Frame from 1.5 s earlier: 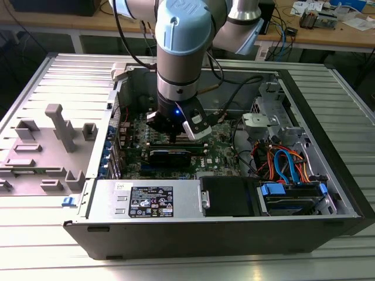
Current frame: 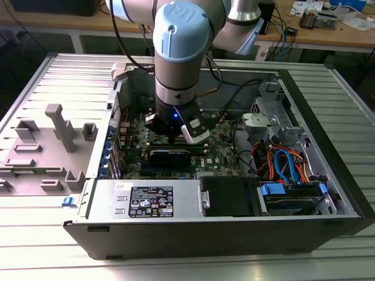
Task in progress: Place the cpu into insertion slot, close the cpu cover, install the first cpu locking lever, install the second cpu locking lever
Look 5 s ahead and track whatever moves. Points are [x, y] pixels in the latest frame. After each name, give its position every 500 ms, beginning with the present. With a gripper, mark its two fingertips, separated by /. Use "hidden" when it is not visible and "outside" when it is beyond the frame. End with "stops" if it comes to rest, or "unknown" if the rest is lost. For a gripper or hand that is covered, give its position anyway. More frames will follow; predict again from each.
gripper: [172, 141]/[172, 141] [172, 142]/[172, 142] [171, 141]/[170, 141] [168, 142]/[168, 142] [166, 142]/[166, 142] stops

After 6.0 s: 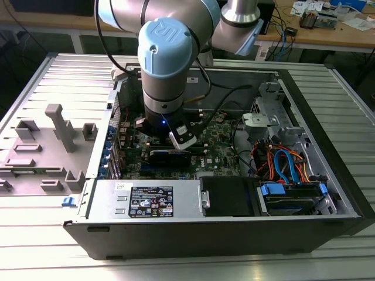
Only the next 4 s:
gripper: [163, 141]/[163, 141] [163, 140]/[163, 140] [163, 141]/[163, 141] [163, 141]/[163, 141] [163, 141]/[163, 141] [163, 140]/[163, 140] [163, 137]/[163, 137] [163, 133]/[163, 133] [163, 132]/[163, 132]

